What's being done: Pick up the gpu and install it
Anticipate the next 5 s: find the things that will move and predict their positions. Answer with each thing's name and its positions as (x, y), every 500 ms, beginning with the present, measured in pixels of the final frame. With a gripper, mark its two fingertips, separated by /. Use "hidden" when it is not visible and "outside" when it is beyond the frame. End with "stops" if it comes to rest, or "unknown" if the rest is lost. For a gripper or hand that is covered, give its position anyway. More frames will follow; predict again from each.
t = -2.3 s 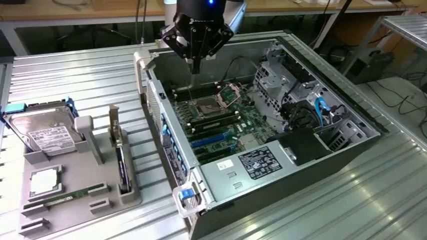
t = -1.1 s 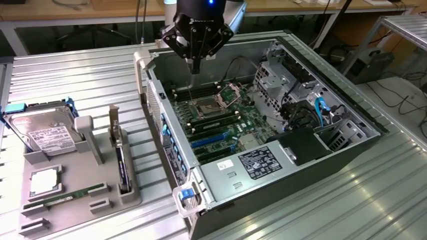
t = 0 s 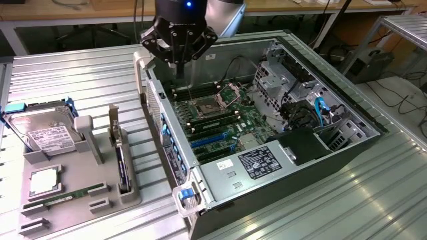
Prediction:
gripper: (178, 77)/(178, 77) (167, 81)/(167, 81) (155, 85)/(155, 85) (143, 89)/(142, 89) (130, 96)/(130, 96) (121, 104)/(120, 105) (113, 114)/(113, 114) (108, 121)/(108, 121) stops

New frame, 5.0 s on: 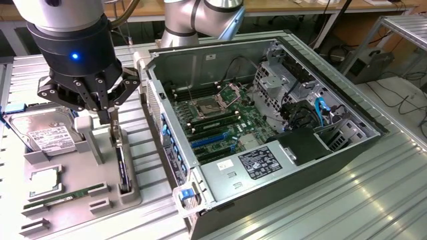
gripper: (108, 121)/(107, 121) (115, 120)/(100, 123) (119, 122)/(98, 126) (120, 128)/(100, 132) (121, 131)/(101, 135) (122, 135)/(103, 139) (123, 139)/(104, 143) (124, 143)/(106, 147) (127, 147)/(109, 151) (128, 150)/(110, 154) (129, 153)/(112, 157)

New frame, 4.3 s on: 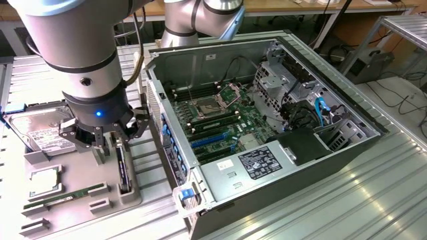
gripper: (128, 149)/(110, 153) (129, 152)/(111, 156) (129, 154)/(112, 158) (129, 156)/(112, 160) stops

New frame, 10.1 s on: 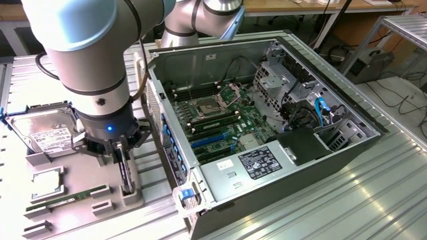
graphics card: (123, 158) (122, 157) (122, 155) (120, 151) (118, 144) (116, 136) (115, 129) (115, 120) (130, 113) (145, 107) (159, 100)
gripper: (128, 158)/(119, 160) (127, 156)/(118, 159) (126, 155)/(118, 157) (125, 151)/(116, 154) (123, 143)/(113, 145) (120, 133)/(110, 136) (120, 126)/(109, 128) (122, 118)/(111, 120) (128, 108)/(117, 111) (143, 96)/(131, 98) (164, 89)/(153, 91)

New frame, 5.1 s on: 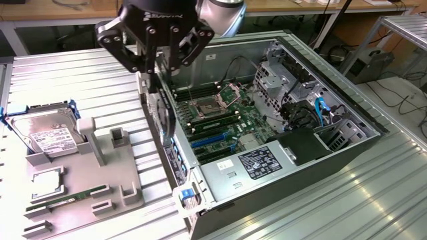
graphics card: (162, 99) (178, 95) (192, 92) (206, 91) (219, 90) (227, 89) (235, 88) (243, 87) (248, 86) stops
gripper: (169, 87)/(158, 89) (183, 84)/(173, 86) (197, 81)/(187, 83) (213, 80)/(204, 81) (228, 80)/(219, 81) (239, 80)/(231, 81) (251, 79)/(243, 80) stops

